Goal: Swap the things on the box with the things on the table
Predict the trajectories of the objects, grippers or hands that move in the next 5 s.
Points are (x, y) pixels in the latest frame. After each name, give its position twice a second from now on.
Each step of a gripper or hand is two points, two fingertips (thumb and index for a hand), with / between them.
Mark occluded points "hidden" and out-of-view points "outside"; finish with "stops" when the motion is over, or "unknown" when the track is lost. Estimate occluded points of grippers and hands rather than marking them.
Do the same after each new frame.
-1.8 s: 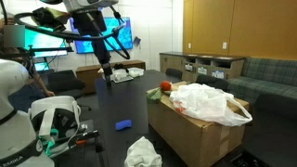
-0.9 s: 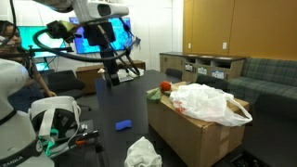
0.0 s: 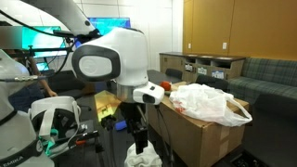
brown plush moose: hidden hidden hidden hidden hidden hidden hidden hidden (151, 165) (156, 156) (163, 134)
hand on the left: outside outside outside outside outside outside outside outside outside (32, 37)/(35, 39) (41, 33)/(45, 35)
gripper: (140, 151)/(130, 133) outside/(126, 157) outside outside outside outside outside outside outside (151, 153)/(150, 150) (157, 134)/(157, 132)

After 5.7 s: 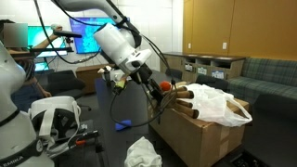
brown plush moose: (173, 102) (170, 90) (166, 77) (163, 61) (170, 56) (181, 56) (192, 56) (188, 73) (184, 90) stops
hand on the left: (58, 27)/(62, 28) (59, 25)/(64, 26) (64, 27)/(68, 28) (73, 35)/(77, 37) (77, 42)/(81, 43) (78, 48)/(82, 48) (80, 53)/(84, 53) (74, 52)/(79, 52) (69, 51)/(74, 51) (64, 54)/(69, 54) (61, 57)/(67, 57)
hand on the right: (46, 97)/(51, 96) (46, 97)/(51, 96) (48, 96)/(52, 96) (53, 95)/(58, 95) (55, 94)/(60, 94) (56, 94)/(61, 94) (57, 94)/(61, 94) stops
gripper: (166, 101)/(165, 100) (165, 90)/(164, 89) (160, 78)/(159, 79) (158, 59)/(157, 61) (163, 64)/(161, 66) (183, 59)/(181, 60) (190, 58)/(188, 59) (185, 70)/(183, 71) (188, 69)/(177, 72) (189, 63)/(175, 68) (201, 80)/(185, 83)

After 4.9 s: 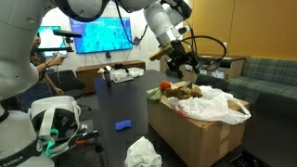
brown plush moose: (183, 93) (183, 93) (183, 93) (181, 94) (181, 94) (181, 94) (181, 94) (181, 94) (181, 94) (182, 94) (192, 94)
white plastic bag: (208, 105) (208, 105) (208, 106) (209, 105) (209, 105) (209, 105) (210, 106) (210, 106) (210, 106) (210, 106) (216, 102)
hand on the left: (61, 57)/(66, 57) (63, 58)/(69, 58) (64, 60)/(72, 60) (61, 61)/(68, 61) (61, 59)/(67, 58) (64, 58)/(70, 57) (68, 63)/(73, 61) (67, 66)/(72, 65) (67, 70)/(72, 69) (68, 70)/(73, 69) (69, 75)/(74, 75)
gripper: (199, 73)/(183, 78) (203, 93)/(186, 94) (191, 93)/(177, 91) (182, 101)/(169, 96) (174, 111)/(160, 107) (186, 104)/(169, 104) (201, 93)/(183, 97) (201, 96)/(183, 99) (187, 108)/(170, 109) (189, 108)/(173, 109) (208, 109)/(199, 109)

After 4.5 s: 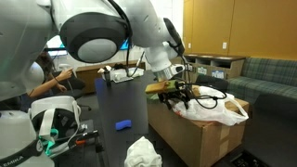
brown plush moose: (181, 94) (191, 94) (195, 96) (201, 96) (193, 98) (178, 101) (175, 102) stops
white plastic bag: (210, 106) (216, 102) (217, 102) (223, 100) (220, 87) (212, 69) (215, 65) (227, 67) (247, 89) (240, 125) (207, 141)
hand on the left: (68, 70)/(73, 69) (70, 75)/(74, 75) (68, 71)/(72, 72) (61, 58)/(66, 59) (60, 47)/(64, 50) (62, 39)/(66, 41) (55, 35)/(59, 38) (48, 33)/(53, 37) outside outside outside
hand on the right: (61, 91)/(66, 91) (61, 91)/(66, 91) (61, 91)/(66, 91) (61, 93)/(66, 93) (61, 94)/(66, 93) (61, 94)/(66, 93) (61, 94)/(66, 93) (61, 94)/(67, 93) (61, 94)/(66, 94) (60, 94)/(65, 94) (56, 95)/(60, 95)
gripper: (188, 108)/(171, 109) (207, 108)/(197, 108) (208, 113)/(208, 113) (220, 103)/(219, 103) (233, 75)/(233, 75) (206, 38)/(205, 38) (196, 32)/(196, 32) (223, 31)/(222, 31) (254, 35)/(254, 36) (213, 85)/(213, 85) (174, 131)/(174, 131)

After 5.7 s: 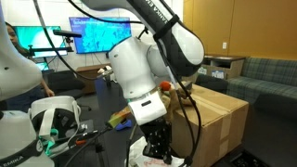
white plastic bag: (160, 165) (183, 165) stops
gripper: (167, 163)/(168, 161) outside/(173, 156) (150, 144)/(153, 125) (136, 128)/(137, 114) (131, 132)/(131, 120) (134, 133)/(130, 123) (132, 138)/(126, 128) (134, 146)/(128, 135) (142, 155)/(137, 143) (141, 161)/(136, 149) (140, 163)/(136, 153)

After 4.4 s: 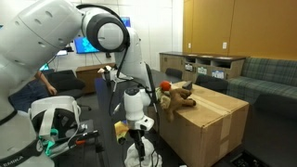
white cloth: (143, 154) (142, 155) (142, 156) (137, 155) (125, 137) (124, 113) (133, 90) (143, 83) (156, 87) (162, 86) (173, 68)
hand on the left: outside outside outside outside outside (41, 45)/(46, 46) (55, 44)/(60, 45) (66, 47)/(70, 48) (73, 48)/(79, 49) (75, 46)/(80, 47) (80, 50)/(85, 51)
gripper: (142, 159)/(137, 148) (140, 163)/(136, 152) (140, 160)/(138, 156) (136, 151)/(134, 149) (122, 134)/(121, 132) (125, 107)/(124, 105) (136, 81)/(135, 80) (142, 77)/(141, 76) (157, 80)/(156, 79) (162, 80)/(162, 79) (174, 61)/(173, 60)

